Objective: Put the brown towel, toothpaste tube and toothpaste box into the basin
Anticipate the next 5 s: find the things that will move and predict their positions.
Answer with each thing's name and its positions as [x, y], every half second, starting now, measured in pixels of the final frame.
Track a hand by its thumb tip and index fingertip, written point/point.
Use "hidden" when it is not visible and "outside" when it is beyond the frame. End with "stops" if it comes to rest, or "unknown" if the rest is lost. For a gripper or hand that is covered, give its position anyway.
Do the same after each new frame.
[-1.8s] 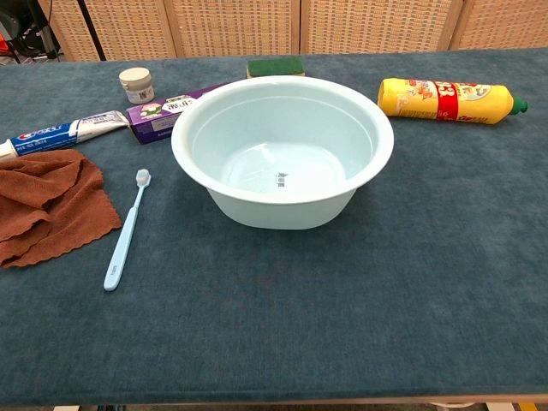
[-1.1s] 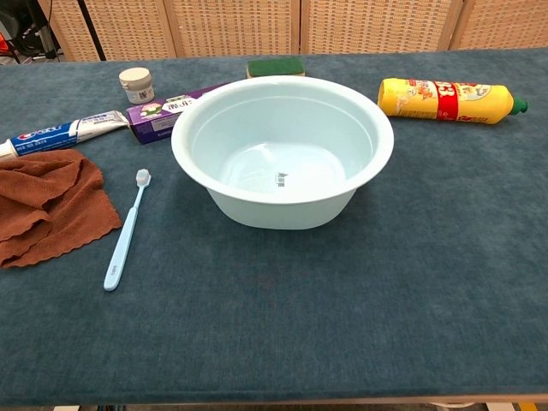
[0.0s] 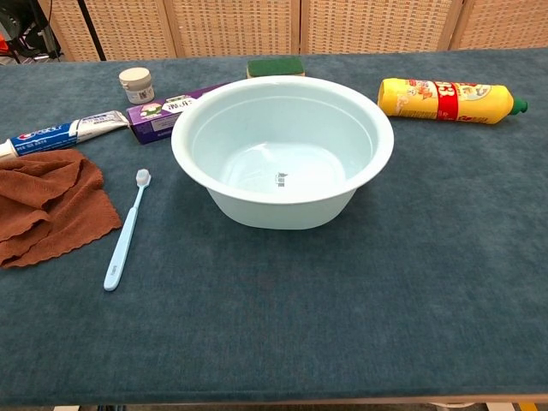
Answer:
brown towel: [46, 207] [46, 207] [46, 207] [46, 207] [46, 207] [46, 214] [49, 189] [45, 143] [51, 46] [136, 36] [233, 40]
five-fingered robot hand: outside outside outside outside [0, 214]/[28, 151] [12, 216]/[32, 182] [5, 185]/[21, 151] [0, 134]/[5, 100] [3, 31]/[17, 0] [106, 17]/[121, 0] [214, 25]/[229, 0]

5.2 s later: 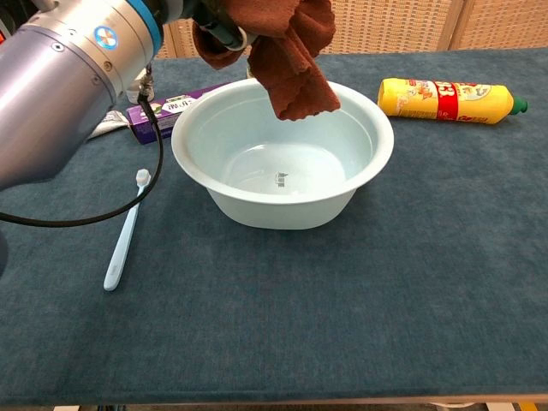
brown towel: [276, 45] [301, 86] [288, 162] stops
five-fingered robot hand: [259, 34]/[274, 0] [282, 69]/[295, 41] [257, 84]/[278, 0] [179, 79]/[201, 0] [45, 90]/[56, 0] outside outside outside outside outside [0, 146]/[0, 97]

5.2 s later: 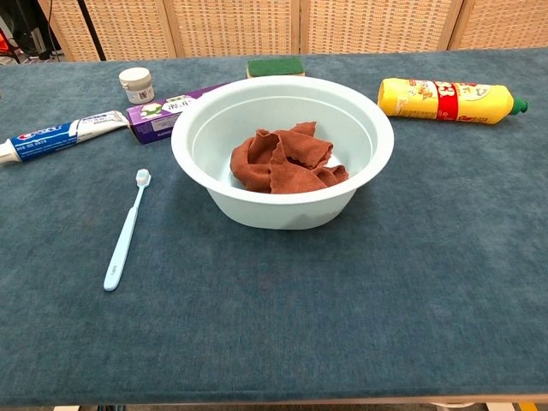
blue and white toothpaste tube: [60, 136] [60, 136] [60, 136] [60, 136] [61, 133] [63, 111] [62, 75] [62, 33] [140, 0] [223, 15] [244, 64]
five-fingered robot hand: [0, 146]/[0, 97] [8, 152]/[16, 111] [27, 152]/[35, 115] [46, 152]/[51, 119] [52, 149]/[57, 123] [53, 122]/[58, 98] [51, 82]/[56, 56] [52, 40]/[56, 12] outside outside [234, 74]/[250, 42]

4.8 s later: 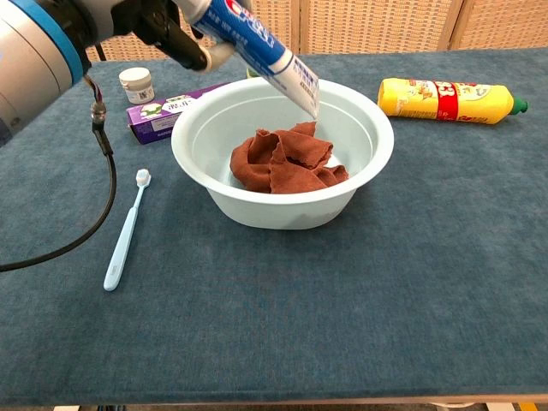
blue and white toothpaste tube: [244, 39] [237, 102] [210, 149] [213, 148] stops
five-fingered robot hand: [233, 48]/[248, 13] [233, 103]/[252, 58] [212, 105]/[236, 4] [139, 70]/[159, 1] [44, 79]/[62, 4] outside outside outside [10, 101]/[20, 9] [38, 124]/[57, 46] [95, 116]/[106, 55]

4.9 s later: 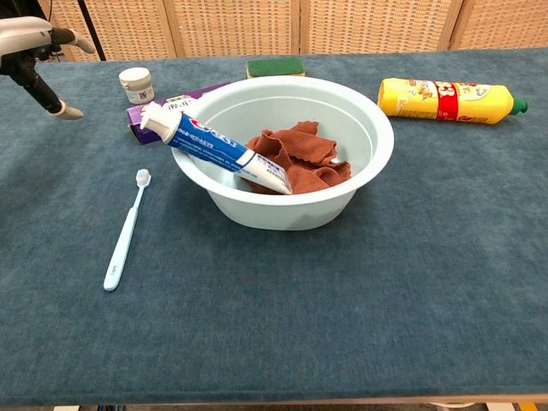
purple toothpaste box: [182, 112] [182, 112] [182, 112] [182, 113] [181, 114] [186, 94] [204, 45] [221, 10] [249, 9] [287, 39] [288, 101]
five-fingered robot hand: [82, 115]/[93, 51] [148, 119]/[159, 69] [166, 125]/[180, 85] [164, 132]/[176, 95] [161, 136]/[170, 99] [166, 118]/[171, 81] [184, 75]/[182, 33] [201, 31]/[201, 4] [219, 24]/[228, 2] [244, 74]/[257, 21] [264, 94]/[284, 44]

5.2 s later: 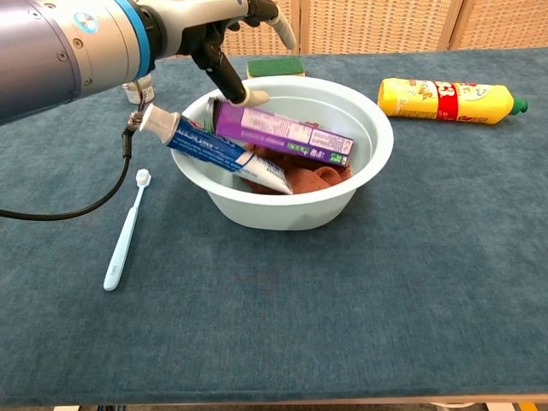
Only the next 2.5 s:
five-fingered robot hand: [268, 97]/[292, 47] [242, 69]/[265, 22] [160, 40]/[181, 0] [29, 74]/[47, 0] outside outside

